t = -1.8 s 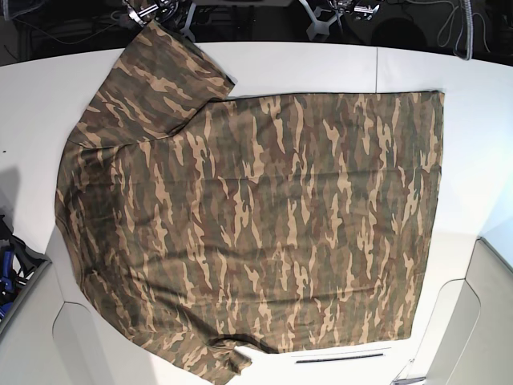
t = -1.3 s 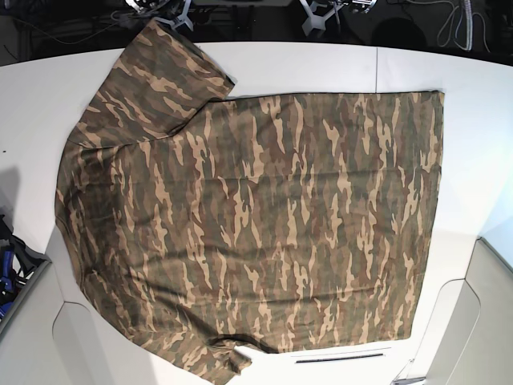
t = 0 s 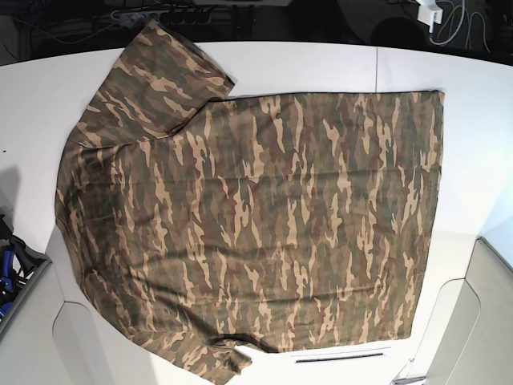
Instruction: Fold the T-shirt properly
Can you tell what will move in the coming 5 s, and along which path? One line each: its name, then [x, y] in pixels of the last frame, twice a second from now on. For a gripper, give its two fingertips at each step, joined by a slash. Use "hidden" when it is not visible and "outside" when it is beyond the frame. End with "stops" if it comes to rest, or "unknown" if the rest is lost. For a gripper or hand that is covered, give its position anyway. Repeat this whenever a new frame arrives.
robot's left gripper: outside [445, 34]/[440, 35] [473, 67]/[467, 67] [485, 76]/[471, 75] [487, 85]/[473, 84] [488, 84]/[473, 84] [491, 92]/[474, 92] [489, 108]/[466, 105] [467, 129]/[448, 128] [445, 119]/[426, 117] [428, 117]/[409, 114]
robot's right gripper: outside [192, 9]/[192, 9] [140, 78]/[140, 78] [73, 102]/[73, 102] [45, 79]/[45, 79] [77, 75]/[65, 73] [111, 74]/[98, 73] [145, 89]/[132, 88] stops

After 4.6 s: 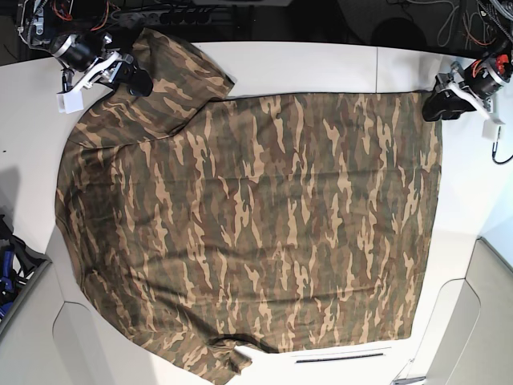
camouflage T-shirt: [243, 211] [243, 212] [242, 212] [240, 219] [244, 244] [248, 269] stops
robot's left gripper: [440, 118]/[421, 116] [424, 115]/[412, 113] [418, 115]/[416, 115] [418, 138]/[416, 138] [434, 183]/[432, 182] [443, 212]/[442, 212] [432, 223]/[430, 223] [445, 234]/[425, 233] [461, 228]/[442, 230] [460, 208]/[439, 213] [448, 197]/[430, 205]
robot's right gripper: [145, 90]/[133, 89] [140, 88]/[137, 88] [140, 89]/[139, 89] [101, 110]/[100, 110] [85, 187]/[85, 187] [111, 239]/[110, 239] [118, 271]/[117, 271] [132, 273]/[111, 268] [92, 276]/[72, 267] [54, 232]/[38, 220] [97, 219]/[80, 208]

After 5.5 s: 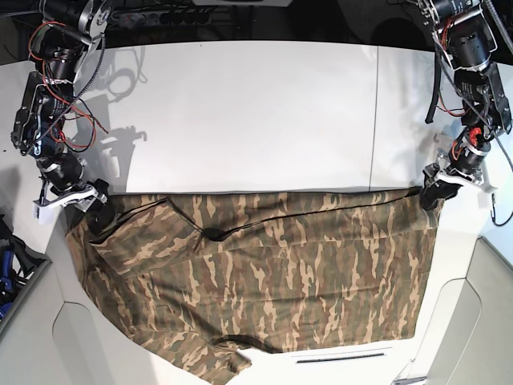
camouflage T-shirt: [247, 273] [247, 273] [244, 258] [244, 236] [247, 207] [247, 187] [245, 174] stops
robot's left gripper: [439, 201]/[420, 208] [423, 206]/[421, 207] [427, 209]/[425, 209] [434, 174]/[432, 173] [449, 131]/[447, 131] [444, 96]/[442, 96] [437, 84]/[436, 84] [438, 81]/[433, 80] [473, 91]/[461, 91] [491, 125]/[475, 127] [473, 183]/[451, 178]
robot's right gripper: [108, 221]/[92, 212] [101, 216]/[100, 215] [95, 202]/[94, 201] [91, 161]/[90, 161] [87, 122]/[86, 122] [89, 94]/[88, 94] [81, 82]/[80, 81] [79, 84]/[76, 83] [46, 107]/[38, 102] [5, 177]/outside [45, 237]/[27, 230]

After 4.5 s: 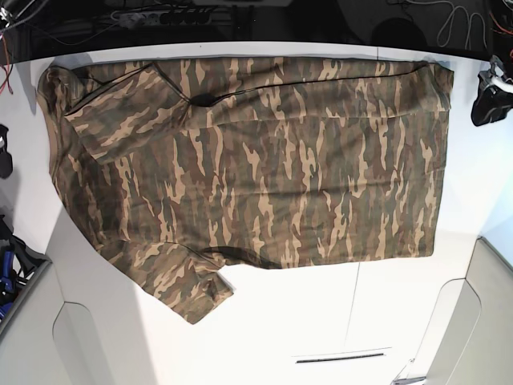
camouflage T-shirt: [244, 170] [244, 170] [244, 170] [244, 170] [244, 170] [244, 170] [242, 163] [237, 150] [235, 142] [232, 134] [229, 127]
robot's left gripper: [491, 125]/[475, 127] [473, 183]/[451, 178] [460, 219]/[441, 222] [440, 226]/[423, 232] [426, 231]/[410, 237] [412, 242]/[411, 242] [419, 250]/[417, 250] [411, 213]/[409, 212] [420, 182]/[418, 181] [426, 158]/[424, 157] [416, 156]/[415, 155]
robot's right gripper: [5, 177]/outside [45, 237]/[27, 230] [71, 252]/[55, 241] [78, 242]/[63, 230] [106, 248]/[93, 239] [106, 240]/[105, 240] [94, 241]/[93, 241] [65, 207]/[64, 206] [63, 192]/[62, 192] [63, 161]/[62, 161] [62, 182]/[44, 179]

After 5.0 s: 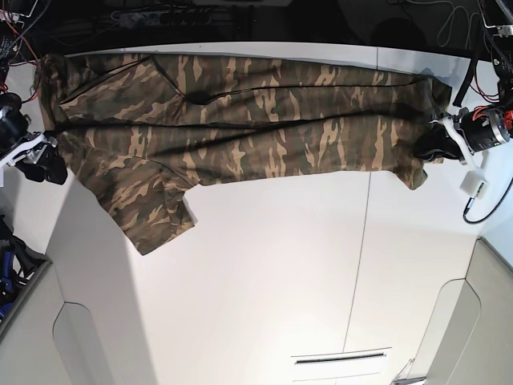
camouflage T-shirt: [229, 127] [229, 127] [229, 127] [230, 126] [233, 121] [237, 111] stops
robot's left gripper: [416, 156]/[415, 155] [416, 156]/[415, 155] [416, 156]/[415, 155] [416, 157]/[415, 156] [429, 156]/[427, 155] [425, 131]/[423, 130] [429, 130]/[424, 126] [456, 150]/[441, 143] [469, 149]/[448, 141] [458, 136]/[437, 129] [451, 120]/[430, 115]
robot's right gripper: [62, 182]/[44, 179] [68, 222]/[49, 216] [129, 218]/[110, 214] [141, 212]/[141, 212] [109, 199]/[109, 199] [85, 141]/[84, 141] [86, 112]/[85, 112] [68, 118]/[53, 117] [24, 145]/[24, 145] [85, 137]/[85, 137] [97, 124]/[97, 124]

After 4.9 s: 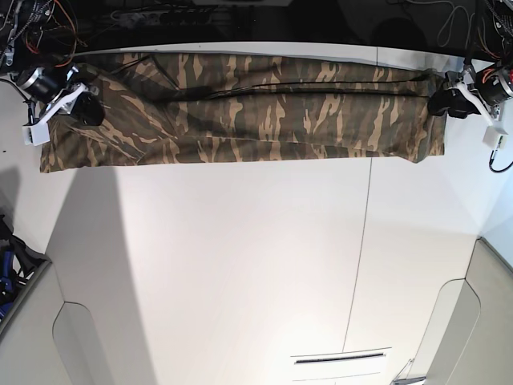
camouflage T-shirt: [238, 109] [238, 109] [238, 109] [246, 112] [249, 113] [252, 111] [252, 112] [250, 113] [248, 114] [236, 117] [207, 114]
robot's left gripper: [450, 119]/[430, 114] [451, 125]/[431, 121] [437, 122]/[418, 119] [433, 131]/[431, 131] [442, 148]/[439, 147] [474, 146]/[454, 145] [469, 127]/[447, 131] [450, 125]/[431, 125] [439, 143]/[437, 143] [405, 168]/[402, 166] [304, 141]/[301, 139]

